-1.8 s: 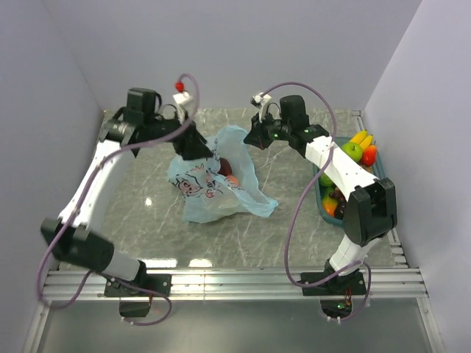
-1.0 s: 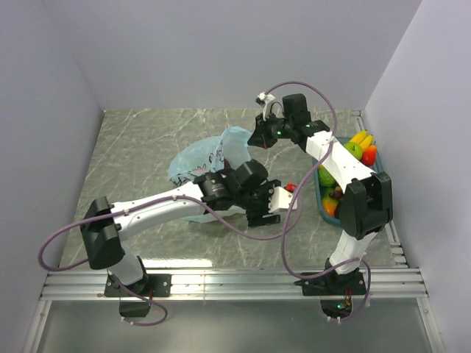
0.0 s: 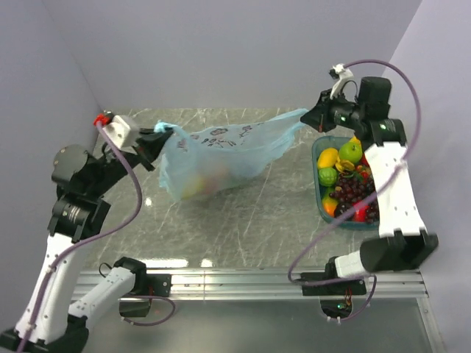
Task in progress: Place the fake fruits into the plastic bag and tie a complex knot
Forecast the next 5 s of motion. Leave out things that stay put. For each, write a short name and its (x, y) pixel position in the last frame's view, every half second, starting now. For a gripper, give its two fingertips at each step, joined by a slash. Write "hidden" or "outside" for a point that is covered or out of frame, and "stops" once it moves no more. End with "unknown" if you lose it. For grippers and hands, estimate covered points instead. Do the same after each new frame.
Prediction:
light blue printed plastic bag: (221, 157) (223, 185) (222, 181) (222, 183) (220, 184) (217, 185) (220, 189) (221, 189) (221, 191) stops
robot's left gripper: (173, 128)/(173, 128) (170, 150)/(173, 152) (164, 129)/(180, 146) (229, 148)/(233, 173) (267, 169)/(270, 190) (272, 182)/(272, 182) (270, 182)/(270, 182) (270, 185)/(270, 185) (268, 183)/(268, 185) (245, 163)/(246, 172) (260, 163)/(261, 172)
robot's right gripper: (302, 118)/(302, 118) (286, 164)/(286, 164) (279, 148)/(279, 148) (276, 156)/(276, 156) (274, 161)/(274, 161) (279, 164)/(287, 149) (280, 165)/(288, 138) (265, 170)/(268, 148) (263, 165)/(263, 165) stops

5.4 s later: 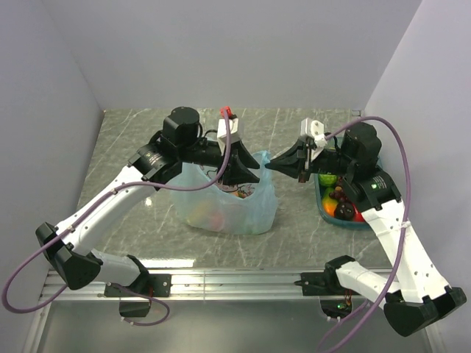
light blue printed plastic bag: (224, 192) (224, 192) (223, 192) (222, 191) (220, 191) (222, 193) (227, 195) (230, 197) (232, 195) (234, 192) (231, 197)
robot's left gripper: (260, 167)/(260, 179) (263, 164)/(263, 174) (262, 170)/(262, 170) (264, 173)/(264, 173) (267, 166)/(267, 166) (242, 148)/(244, 169) (242, 169)/(240, 196) (231, 197)/(230, 204) (234, 198)/(234, 198) (239, 199)/(239, 206) (223, 144)/(238, 172)
robot's right gripper: (265, 164)/(265, 164) (264, 167)/(264, 167) (271, 185)/(276, 158) (257, 184)/(260, 151) (241, 193)/(241, 178) (244, 193)/(244, 193) (245, 190)/(245, 190) (247, 177)/(247, 177) (244, 174)/(244, 174) (248, 177)/(248, 177) (250, 184)/(250, 184)

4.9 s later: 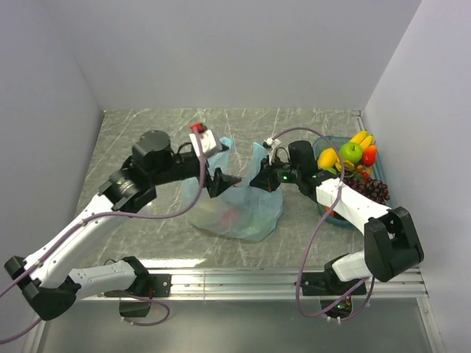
robot's left gripper: (228, 149)/(241, 177) (205, 144)/(221, 164) (223, 152)/(229, 174) (230, 143)/(235, 168) (239, 150)/(243, 175) (238, 167)/(238, 170) (223, 158)/(225, 164) (234, 147)/(241, 173) (239, 161)/(239, 162) (221, 154)/(221, 154) (222, 152)/(222, 152)
robot's right gripper: (250, 183)/(250, 183) (247, 192)/(247, 192) (246, 197)/(246, 197) (246, 199)/(246, 199) (246, 200)/(246, 200) (246, 200)/(246, 200) (251, 193)/(251, 193) (251, 193)/(251, 193) (253, 192)/(253, 192) (256, 176)/(264, 167) (227, 166)/(239, 144)

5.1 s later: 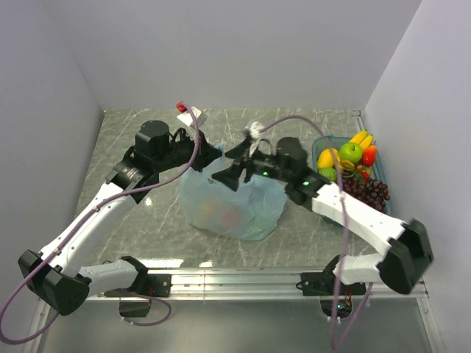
light blue printed plastic bag: (232, 197) (231, 197) (230, 199) (230, 196) (230, 195) (230, 196) (226, 200) (227, 208) stops
robot's left gripper: (222, 152)/(222, 152) (219, 153)/(219, 153) (218, 159)/(218, 159) (216, 151)/(216, 151) (211, 148)/(211, 148) (218, 150)/(218, 150) (205, 144)/(215, 149) (197, 164)/(203, 189) (205, 186)/(205, 186) (200, 168)/(200, 168) (188, 155)/(188, 155)
robot's right gripper: (212, 174)/(224, 154) (197, 193)/(205, 174) (210, 186)/(219, 167) (198, 167)/(210, 152) (190, 167)/(203, 151) (191, 186)/(203, 168) (191, 188)/(191, 188) (193, 211)/(193, 211) (195, 213)/(195, 212) (195, 202)/(197, 198) (201, 203)/(201, 203)

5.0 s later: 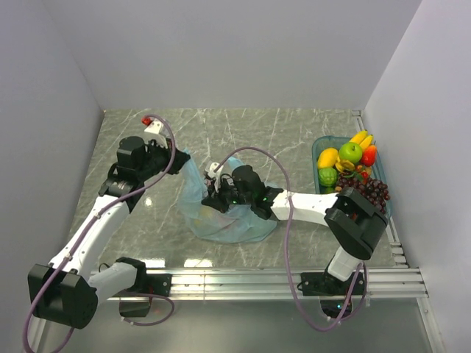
robot's left gripper: (188, 155)/(188, 155) (197, 161)/(197, 161) (203, 168)/(203, 168) (209, 173)/(209, 173) (228, 181)/(228, 181) (228, 183)/(228, 183) (230, 183)/(230, 183) (243, 173)/(243, 173) (246, 173)/(246, 173) (236, 158)/(240, 167) (203, 140)/(211, 148)
robot's right gripper: (202, 203)/(202, 203) (206, 209)/(211, 197) (248, 184)/(257, 167) (249, 194)/(252, 186) (241, 193)/(246, 178) (247, 186)/(249, 168) (246, 198)/(244, 189) (237, 199)/(236, 194) (229, 196)/(229, 188) (228, 192)/(228, 192) (231, 197)/(231, 197)

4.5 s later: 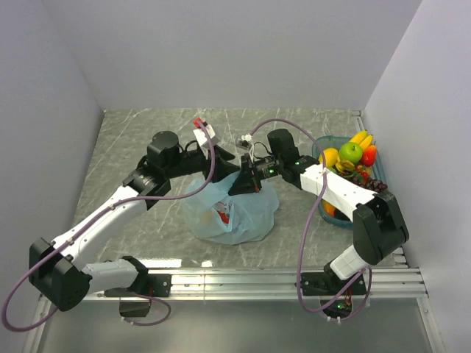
robot's left gripper: (234, 156)/(239, 166) (205, 143)/(212, 152) (213, 164)/(214, 167) (216, 161)/(218, 167) (219, 162)/(219, 162) (220, 174)/(220, 174) (223, 190)/(223, 190) (227, 204)/(227, 204) (228, 205)/(228, 205) (229, 213)/(229, 213) (232, 207)/(232, 207)
robot's right gripper: (228, 193)/(228, 193) (231, 196)/(231, 196) (231, 194)/(231, 194) (231, 194)/(231, 194) (230, 193)/(230, 192) (227, 191)/(227, 191) (229, 193)/(229, 193) (230, 196)/(230, 196) (234, 204)/(234, 192) (230, 196)/(230, 196) (236, 206)/(236, 206)

